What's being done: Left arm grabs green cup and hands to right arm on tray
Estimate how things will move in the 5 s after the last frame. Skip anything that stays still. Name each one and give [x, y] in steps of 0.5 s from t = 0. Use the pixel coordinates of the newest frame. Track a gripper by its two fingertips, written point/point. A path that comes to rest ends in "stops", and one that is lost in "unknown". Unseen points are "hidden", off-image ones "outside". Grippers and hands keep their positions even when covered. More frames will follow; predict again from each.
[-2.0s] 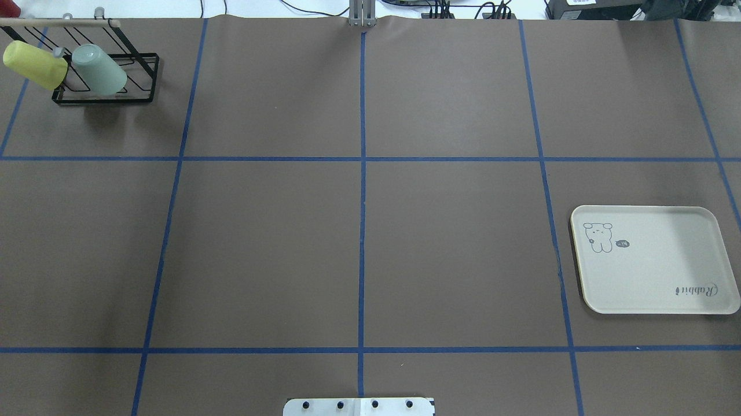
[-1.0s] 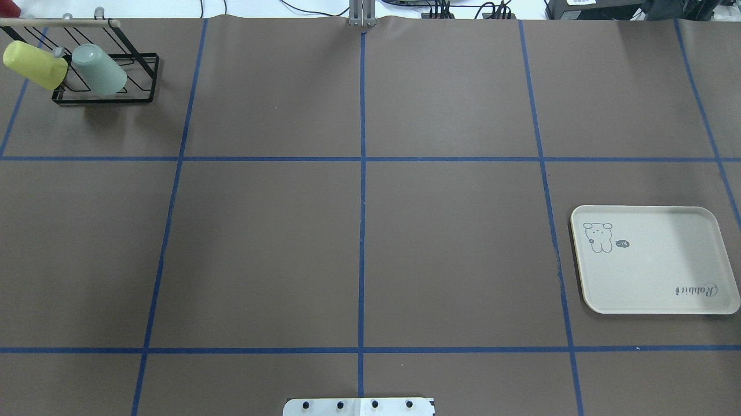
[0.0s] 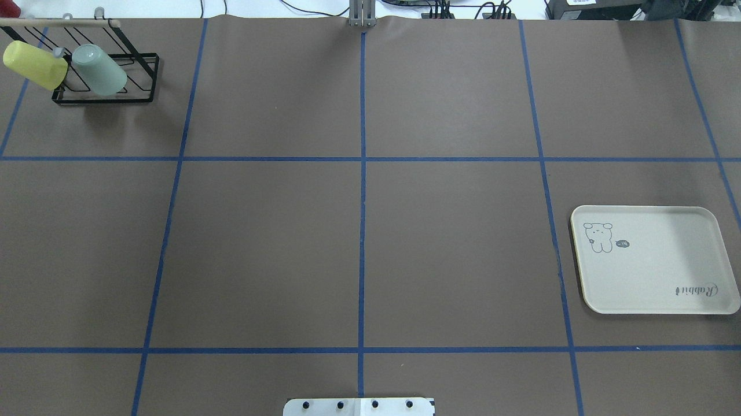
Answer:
robot's left gripper: outside outside outside/[25, 75] [14, 79]/[62, 73] [45, 83]/[92, 77] [65, 79]/[109, 74] [72, 76]/[117, 73] [66, 75]/[112, 75] [65, 66]/[111, 66] [67, 57]/[113, 56] [70, 56]/[115, 55]

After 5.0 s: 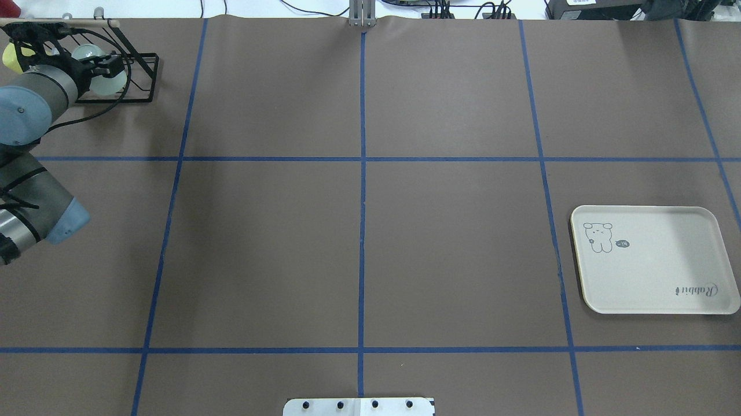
pale green cup: [100, 69] [100, 69] [93, 63] [84, 50] [80, 41] [67, 21] [53, 3] hidden hidden [216, 26] [272, 57]
robot's left gripper: [70, 56]/[115, 55] [74, 55]/[114, 54] [74, 47]/[105, 46] [62, 31]/[94, 31] [61, 24]/[94, 24] [44, 2]/[78, 1] outside outside outside [203, 28]/outside [258, 64]/[264, 24]
robot's right gripper: outside outside outside outside outside outside outside outside [666, 8]/[700, 30] [571, 2]/[599, 38] [506, 26]/[532, 65]

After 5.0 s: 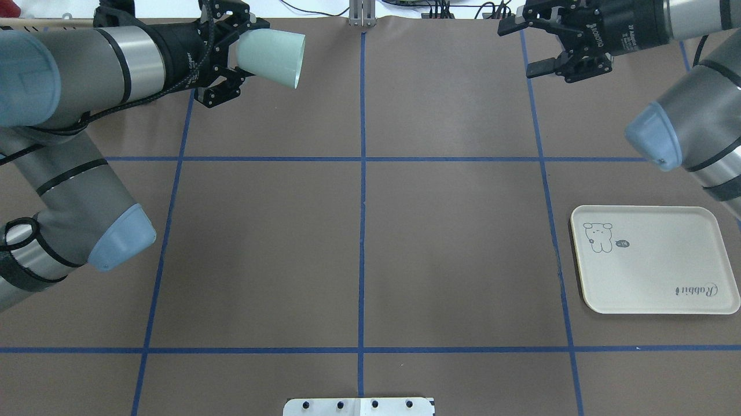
pale green cup: [272, 57] [288, 74] [300, 80] [308, 79] [320, 87] [341, 104] [350, 107] [357, 113] [359, 118] stops
robot's left gripper: [258, 64]/[264, 24] [280, 95]/[286, 51] [292, 100]/[294, 52] [300, 103]/[299, 54] [312, 114]/[311, 65] [334, 135]/[335, 86] [342, 133]/[342, 83] [348, 139]/[348, 90] [352, 147]/[352, 98] stops
robot's right gripper: [506, 26]/[532, 65] [465, 56]/[492, 93] [416, 83]/[440, 114] [392, 105]/[414, 129] [388, 104]/[409, 127] [386, 105]/[408, 129] [383, 113]/[403, 133] [383, 115]/[401, 133] [384, 118]/[400, 134] stops

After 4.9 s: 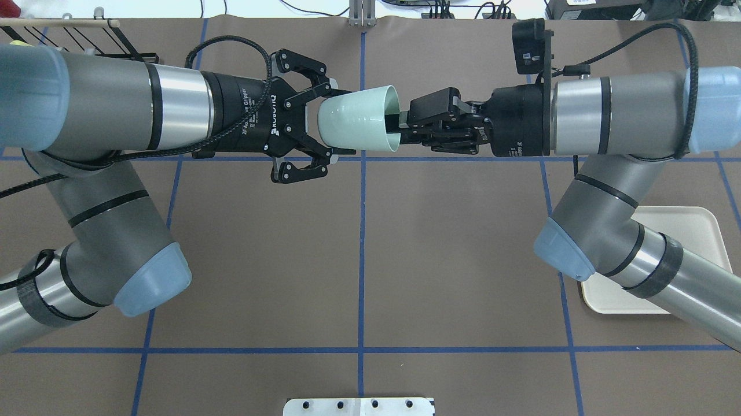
pale green cup: [360, 119] [361, 118] [361, 118] [360, 120] [360, 122] [367, 110] [424, 93] [489, 74] [551, 71] [608, 115] [641, 166]
robot's left gripper: [352, 147]/[352, 99] [352, 147]/[352, 98] [353, 146]/[353, 97] [352, 146]/[353, 97] [344, 156]/[345, 86] [340, 152]/[342, 82] [334, 148]/[336, 78] [309, 141]/[320, 74] [275, 120]/[302, 65] [217, 72]/[255, 32] [147, 40]/[195, 14]
robot's right gripper: [384, 123]/[395, 133] [382, 125]/[392, 134] [383, 128]/[391, 134] [384, 132]/[387, 134] [386, 133]/[387, 134] [392, 121]/[393, 122] [438, 65]/[439, 66] [515, 35]/[516, 36] [576, 69]/[577, 69] [632, 103]/[633, 103] [669, 158]/[670, 158]

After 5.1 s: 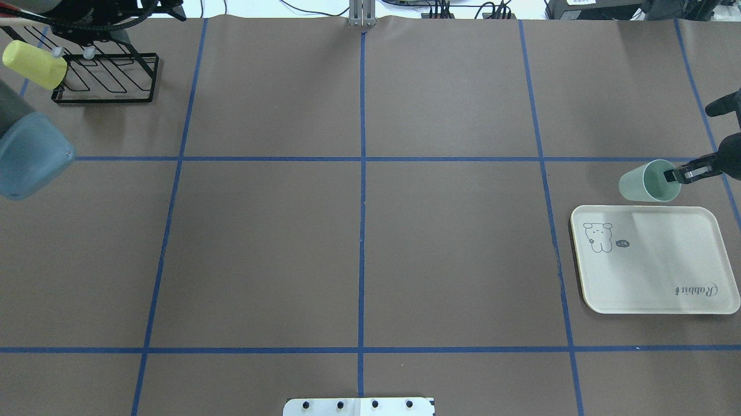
pale green cup: [650, 181] [651, 215] [659, 232] [663, 237] stops
robot's left gripper: [131, 38]/[182, 16] [106, 46]/[160, 31] [105, 48]/[159, 33] [105, 48]/[158, 34] [105, 49]/[158, 34] [93, 45]/[147, 31] [32, 58]/[90, 57] outside/[12, 94] outside outside outside
robot's right gripper: [671, 172]/[673, 171] [671, 208]/[673, 208] [678, 223]/[679, 222] [682, 228]/[684, 227] [678, 228]/[695, 220] [694, 205]/[731, 190] [724, 182]/outside outside outside outside outside

